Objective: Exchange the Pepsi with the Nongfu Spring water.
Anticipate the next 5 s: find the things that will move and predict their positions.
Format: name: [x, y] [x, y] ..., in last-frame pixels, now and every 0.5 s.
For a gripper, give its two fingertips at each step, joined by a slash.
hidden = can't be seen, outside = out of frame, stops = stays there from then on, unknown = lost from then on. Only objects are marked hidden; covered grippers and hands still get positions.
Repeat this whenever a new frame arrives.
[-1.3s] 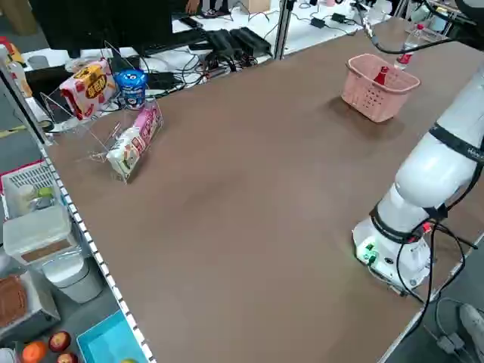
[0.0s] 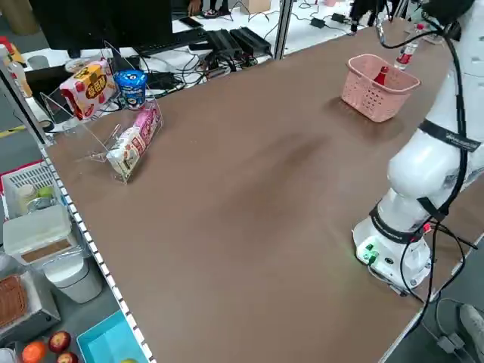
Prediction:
small red cola bottle: [377, 88] [377, 88] [377, 88] [377, 88] [377, 88] [377, 88] [376, 87] [369, 72] [358, 46] [332, 52] [298, 77]
clear water bottle with red cap: [408, 48] [408, 48] [408, 48] [408, 48] [408, 48] [408, 48] [408, 48] [407, 46] [404, 41] [402, 47] [400, 59]
left gripper: [353, 31]/[371, 26] [362, 44]/[377, 40] [371, 56]/[384, 53] [380, 69]/[390, 67] [379, 71]/[389, 69] [378, 72]/[387, 71] [378, 72]/[386, 71] [371, 54]/[380, 54] [362, 25]/[371, 26] [335, 29]/[345, 30] [298, 55]/[308, 56]
right gripper: outside outside outside outside outside outside outside outside [407, 17]/[417, 19] [406, 24]/[416, 26] [405, 36]/[414, 38]

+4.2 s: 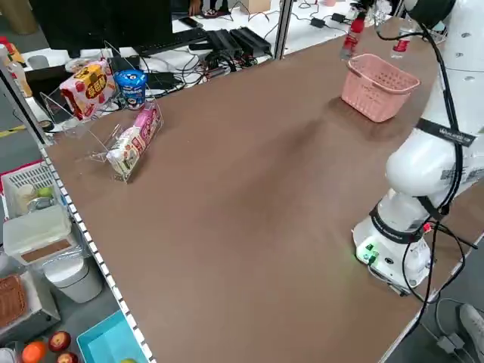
small red cola bottle: [353, 36] [318, 62] [284, 87] [275, 99] [272, 106] [269, 114] stops
clear water bottle with red cap: [403, 39] [401, 51] [399, 63] [397, 71] [395, 77] [392, 84] [384, 84] stops
left gripper: [358, 14]/[367, 14] [321, 40]/[330, 40] [283, 66]/[293, 67] [273, 79]/[284, 79] [270, 89]/[281, 87] [266, 99]/[278, 96] [268, 67]/[286, 61] outside outside outside outside
right gripper: [407, 17]/[417, 19] [405, 29]/[415, 31] [404, 41]/[414, 43] [398, 50]/[410, 50] [391, 59]/[405, 55] [384, 68]/[401, 61] [392, 20]/[407, 17] outside outside outside outside

